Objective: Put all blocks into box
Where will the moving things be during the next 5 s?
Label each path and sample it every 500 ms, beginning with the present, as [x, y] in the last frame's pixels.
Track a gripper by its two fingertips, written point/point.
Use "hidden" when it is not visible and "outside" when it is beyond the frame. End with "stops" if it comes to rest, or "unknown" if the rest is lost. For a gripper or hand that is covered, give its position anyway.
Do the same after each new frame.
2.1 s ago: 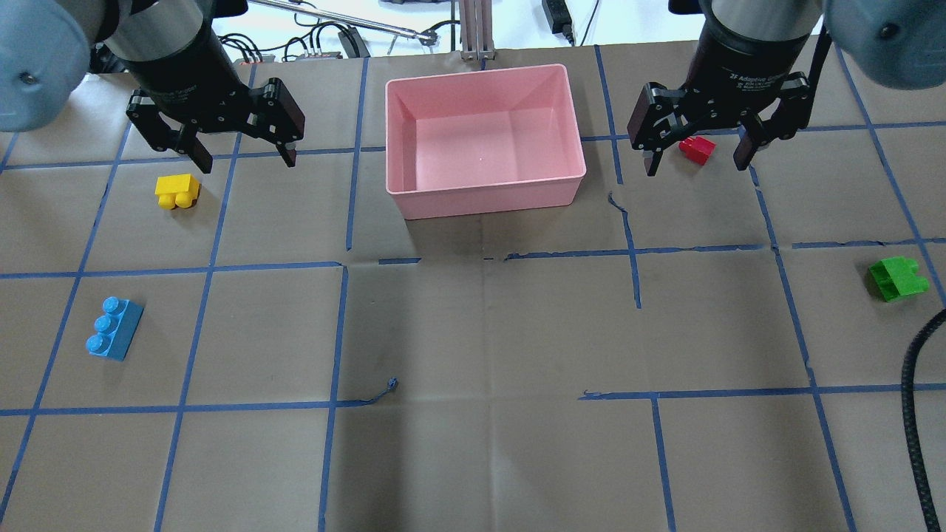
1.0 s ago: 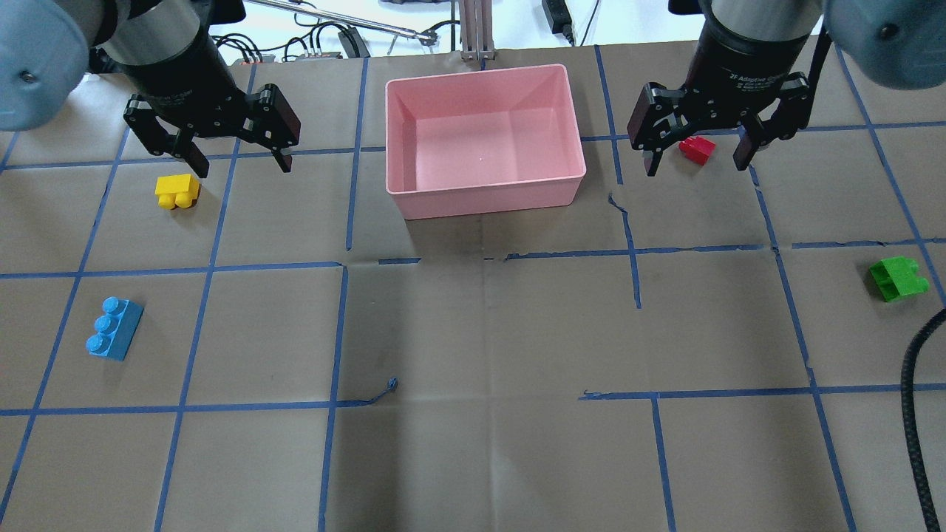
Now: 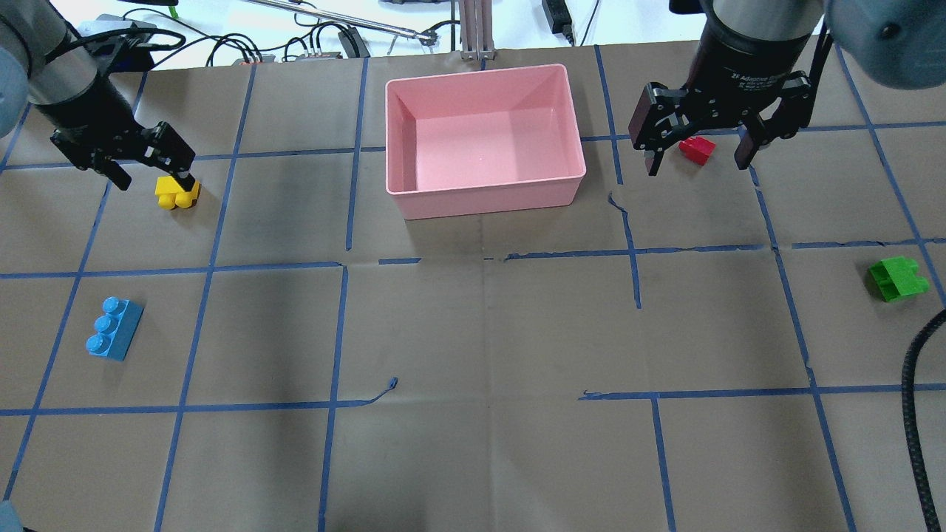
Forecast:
blue block: [115, 328] [115, 328] [115, 328] [115, 328] [119, 315] [155, 236] [255, 158] [340, 140] [423, 123] [424, 138] [425, 153]
green block: [897, 278] [897, 278] [897, 278] [897, 278] [897, 278] [897, 278] [897, 278] [897, 278] [897, 277] [909, 250] [921, 222]
robot's left gripper: [131, 186]/[190, 187] [89, 229]/[136, 241] [100, 297]/[142, 309] [108, 314]/[147, 325] [115, 309]/[132, 315] [153, 216]/[169, 225] [257, 138]/[275, 146] [368, 106]/[387, 109] [410, 106]/[433, 107] [351, 93]/[404, 92] [245, 95]/[295, 97]
robot's right gripper: [652, 170]/[734, 165] [656, 169]/[737, 164] [715, 154]/[794, 146] [878, 159]/outside [939, 187]/outside [902, 222]/outside [874, 267]/[920, 257] [870, 280]/[916, 271] [877, 284]/[921, 275] [892, 287]/[924, 281] [913, 253]/outside

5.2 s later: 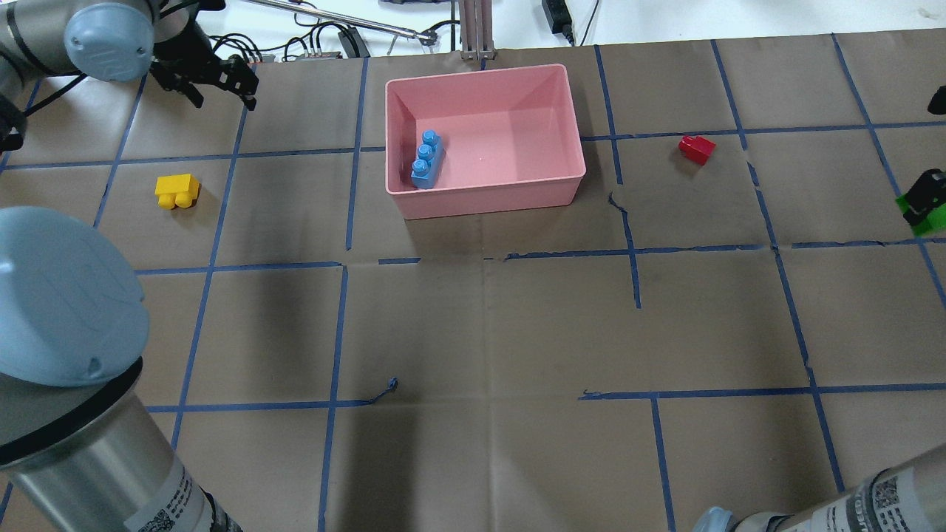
yellow block: [177, 191] [177, 191] [177, 191] [177, 191] [177, 189] [176, 183] [192, 161] [225, 134] [298, 101] [384, 101] [441, 138]
green block: [925, 211] [830, 140] [665, 106] [566, 105] [524, 131] [521, 157] stops
robot's left gripper: [204, 103]/[252, 106] [164, 141]/[200, 158] [156, 167]/[169, 199] [157, 169]/[166, 206] [171, 177]/[178, 211] [175, 180]/[181, 205] [181, 164]/[190, 187] [218, 140]/[235, 159] [289, 101]/[317, 111] [386, 103]/[418, 107] [418, 131]/[450, 137]
robot's right gripper: [908, 221]/[944, 212] [814, 141]/[854, 137] [642, 112]/[682, 113] [541, 113]/[578, 114] [502, 138]/[537, 140] [490, 120]/[543, 125] [544, 89]/[599, 93] [617, 92]/[665, 80] [663, 117]/[692, 90] [680, 143]/[702, 116] [681, 158]/[701, 132]

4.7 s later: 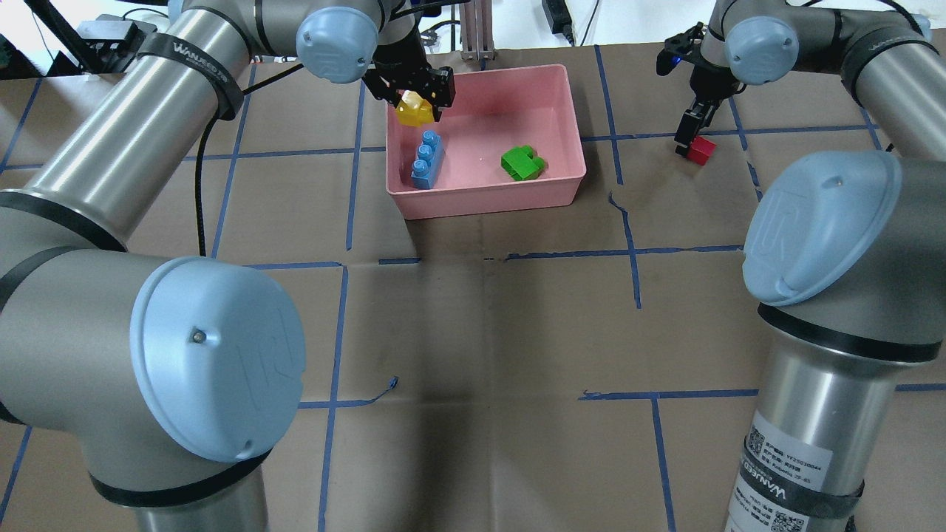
yellow block: [415, 108] [457, 155] [470, 181] stops
red block: [696, 149] [696, 149] [702, 144] [706, 107] [643, 87] [537, 115] [502, 127] [488, 132] stops
robot's left gripper: [403, 113]/[435, 116] [416, 134]/[456, 142] [374, 119]/[426, 126] [324, 112]/[384, 119] [262, 141]/[331, 146] [226, 158]/[298, 162] [207, 164]/[281, 167] stops
robot's right gripper: [681, 152]/[703, 125] [681, 158]/[699, 136] [687, 150]/[695, 139] [690, 114]/[701, 104] [630, 87]/[646, 79] [518, 110]/[537, 107] [486, 129]/[517, 125] [503, 105]/[556, 99] [571, 99]/[630, 92] [615, 146]/[687, 137] [657, 178]/[737, 167]

